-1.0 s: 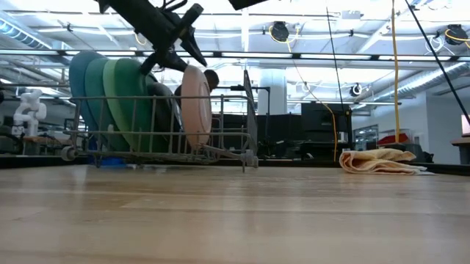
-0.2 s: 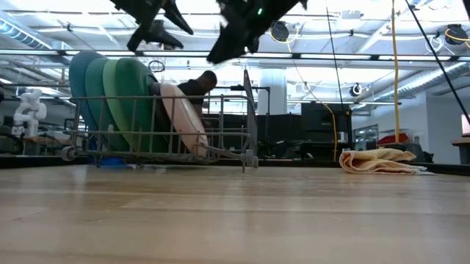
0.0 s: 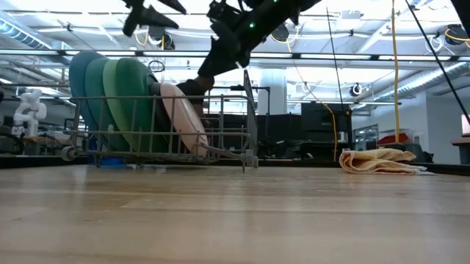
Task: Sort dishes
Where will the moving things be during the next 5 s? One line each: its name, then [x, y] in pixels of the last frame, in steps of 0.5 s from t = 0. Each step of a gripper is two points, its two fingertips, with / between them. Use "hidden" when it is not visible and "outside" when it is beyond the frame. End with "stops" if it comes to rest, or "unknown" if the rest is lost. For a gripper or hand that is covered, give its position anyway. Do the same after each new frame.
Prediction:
robot's left gripper: [178, 23]/[185, 10] outside outside outside [110, 16]/[110, 16] [111, 41]/[111, 41] [107, 47]/[107, 47] stops
robot's right gripper: [199, 73]/[204, 75] [186, 75]/[189, 79] [203, 4]/[204, 6] outside [347, 28]/[347, 28] [359, 48]/[359, 48] [371, 59]/[371, 59] stops

